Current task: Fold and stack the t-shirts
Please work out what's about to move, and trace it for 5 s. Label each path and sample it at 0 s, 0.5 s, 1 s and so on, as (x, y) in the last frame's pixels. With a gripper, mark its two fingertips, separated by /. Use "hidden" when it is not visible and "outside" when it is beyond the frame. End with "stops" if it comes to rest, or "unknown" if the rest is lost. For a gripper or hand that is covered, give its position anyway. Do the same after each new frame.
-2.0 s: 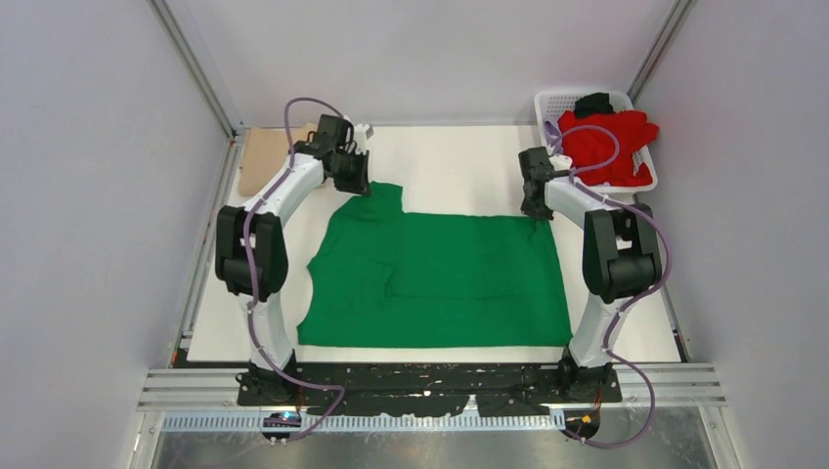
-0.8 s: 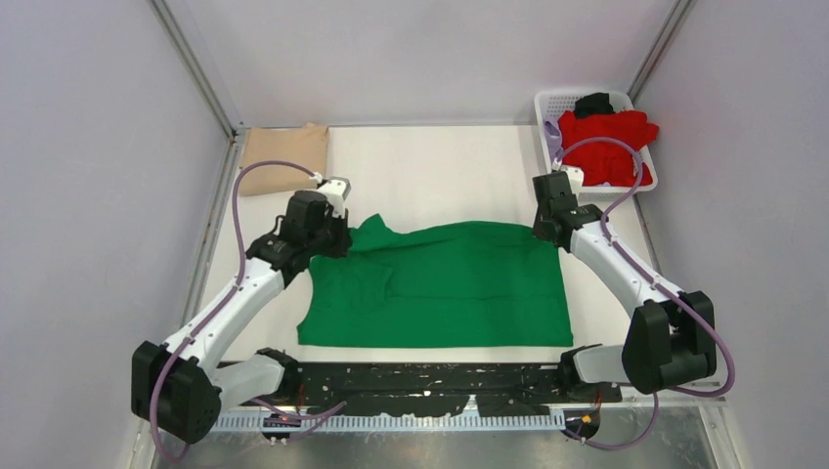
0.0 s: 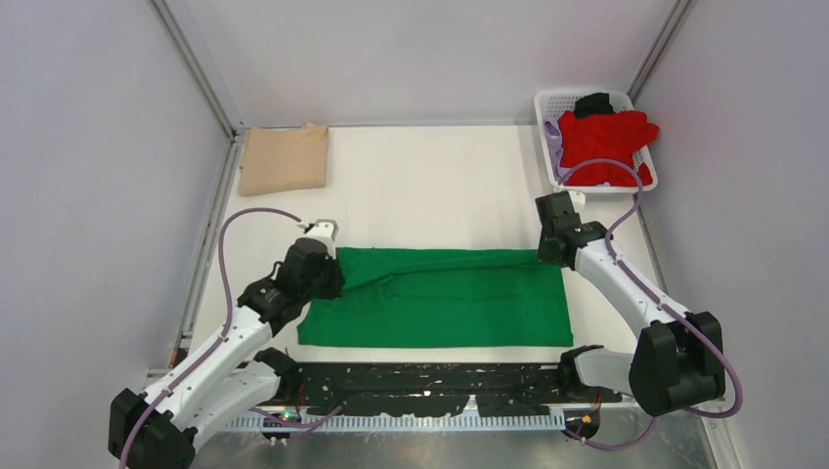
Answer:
robot's left gripper: (342, 280)/(342, 280) (345, 307)/(350, 307) (332, 286)/(366, 280) (363, 276)/(396, 275) (376, 297)/(407, 297) (394, 326)/(424, 332) (379, 311)/(412, 321) (370, 290)/(404, 288) (398, 326)/(427, 333) (356, 283)/(390, 285) (386, 309)/(416, 314)
robot's right gripper: (550, 257)/(551, 257) (544, 285)/(559, 288) (538, 265)/(576, 276) (512, 250)/(547, 259) stops

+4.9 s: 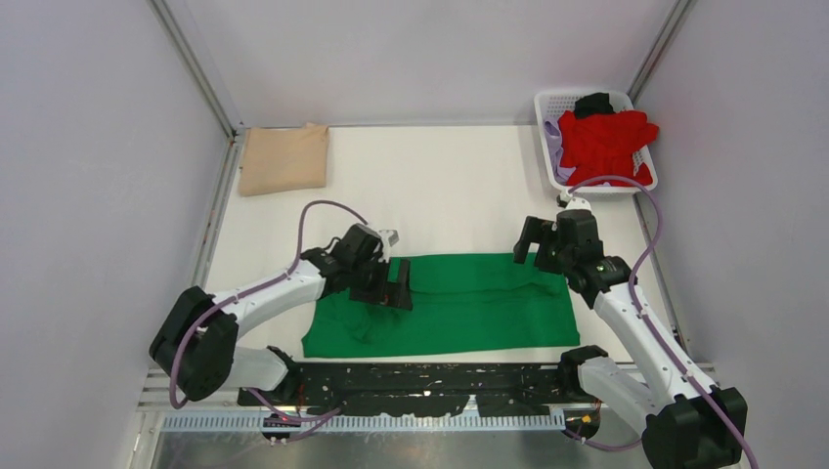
green t-shirt: (442, 304) (442, 304) (442, 301) (448, 274) (450, 249) stops
robot's left gripper: (381, 302)/(412, 306) (390, 328)/(419, 337) (377, 304)/(407, 297) (400, 239)/(424, 220) (439, 178)/(452, 152) (444, 161)/(452, 135) (430, 159)/(451, 141) (396, 332)/(424, 329) (412, 334)/(425, 331) (420, 338)/(420, 338) (419, 339)/(419, 339)
robot's right gripper: (515, 251)/(550, 257) (514, 251)/(548, 257) (498, 272)/(530, 279) (492, 288)/(524, 293) (437, 309)/(464, 301) (427, 302)/(452, 284) (487, 267)/(521, 266) (500, 298)/(534, 303) (500, 310)/(529, 315) (504, 319)/(521, 323) (506, 330)/(512, 332)

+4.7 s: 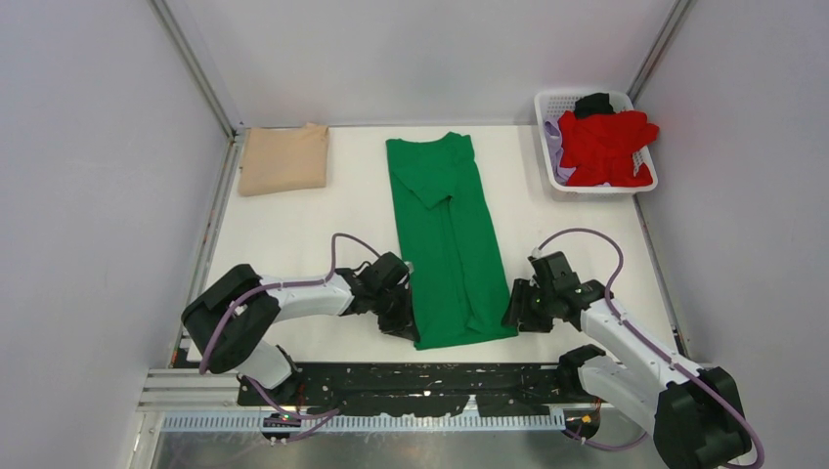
green t-shirt: (449, 242) (448, 243) (446, 232) (443, 213) (442, 206) stops
robot's left gripper: (420, 339)/(420, 339) (422, 340)/(422, 340) (430, 311)/(430, 311) (420, 257)/(420, 257) (403, 229)/(403, 229) (404, 217)/(404, 217) (383, 198)/(405, 178) (375, 240)/(404, 226) (386, 267)/(407, 258) (399, 272)/(410, 267) (410, 270)/(410, 270)
robot's right gripper: (503, 324)/(518, 328) (503, 328)/(504, 328) (490, 294)/(491, 294) (484, 245)/(484, 245) (480, 212)/(480, 212) (481, 202)/(481, 202) (465, 179)/(493, 188) (485, 219)/(515, 228) (488, 239)/(518, 248) (487, 243)/(518, 252) (484, 246)/(513, 255)

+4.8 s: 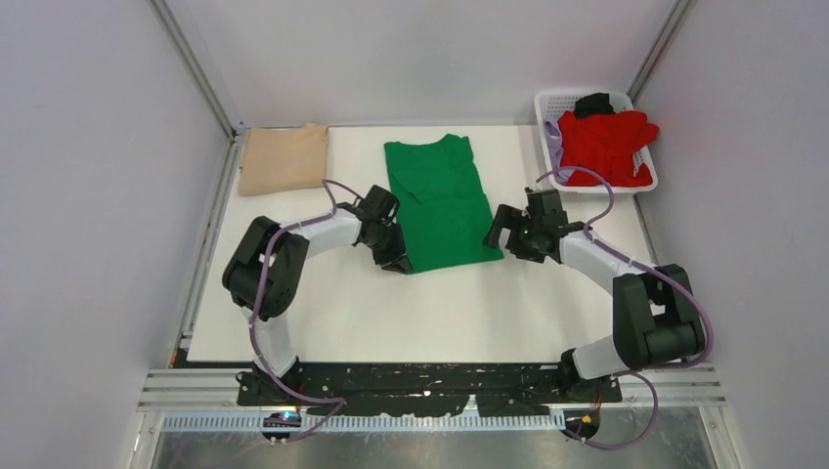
green t-shirt: (443, 205) (442, 206) (440, 206) (433, 224) (432, 237) (432, 239) (433, 234) (427, 227) (424, 220) stops
robot's left gripper: (409, 271)/(413, 269) (407, 271)/(407, 271) (406, 269)/(406, 269) (389, 299)/(389, 299) (389, 288)/(389, 288) (389, 232)/(389, 232) (383, 209)/(383, 209) (380, 199)/(380, 199) (377, 193)/(387, 184) (373, 183)/(397, 163) (393, 191)/(415, 170)
robot's right gripper: (485, 244)/(515, 254) (488, 251)/(508, 257) (493, 257)/(493, 257) (489, 290)/(489, 290) (485, 280)/(485, 280) (482, 222)/(482, 222) (482, 193)/(483, 193) (475, 190)/(475, 190) (467, 175)/(472, 178) (461, 166)/(482, 179) (437, 179)/(456, 192)

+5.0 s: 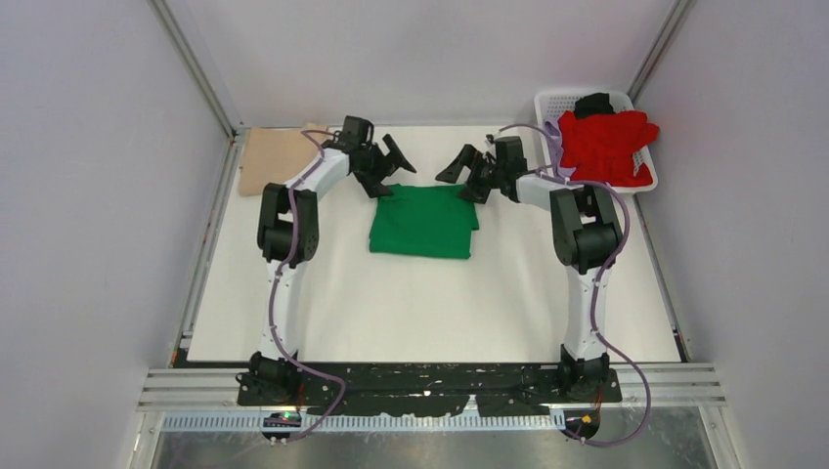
green t-shirt: (424, 222) (433, 243) (443, 272) (443, 271) (445, 271) (447, 265) (400, 219) (353, 173) (312, 136) (305, 132) (295, 142)
robot's left gripper: (394, 192)/(415, 170) (394, 216)/(416, 193) (379, 238)/(409, 223) (383, 274)/(414, 265) (402, 268)/(431, 263) (425, 262)/(427, 262) (381, 204)/(384, 204) (330, 157)/(332, 158) (300, 117)/(303, 118) (292, 113)/(294, 114) (275, 125)/(278, 126)
robot's right gripper: (437, 180)/(456, 193) (443, 197)/(462, 209) (458, 219)/(481, 226) (502, 216)/(530, 225) (513, 220)/(543, 230) (517, 224)/(547, 233) (520, 224)/(550, 233) (523, 227)/(554, 237) stops

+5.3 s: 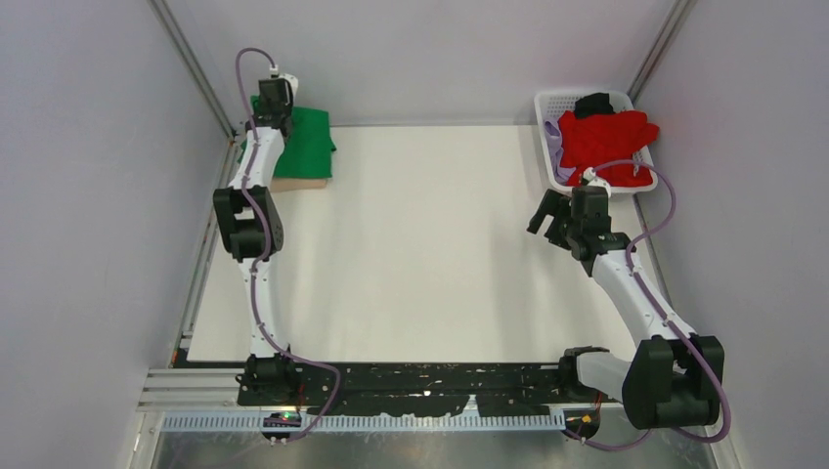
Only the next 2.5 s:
robot's left gripper: (265, 129)/(269, 130) (238, 120)/(273, 121) (291, 128)/(319, 115) (320, 169)/(341, 150) (305, 156)/(331, 139) (294, 244)/(328, 234)
robot's right gripper: (531, 223)/(564, 237) (535, 217)/(567, 231) (535, 222)/(568, 235) (534, 222)/(567, 234) (538, 220)/(571, 232) (554, 229)/(588, 244)

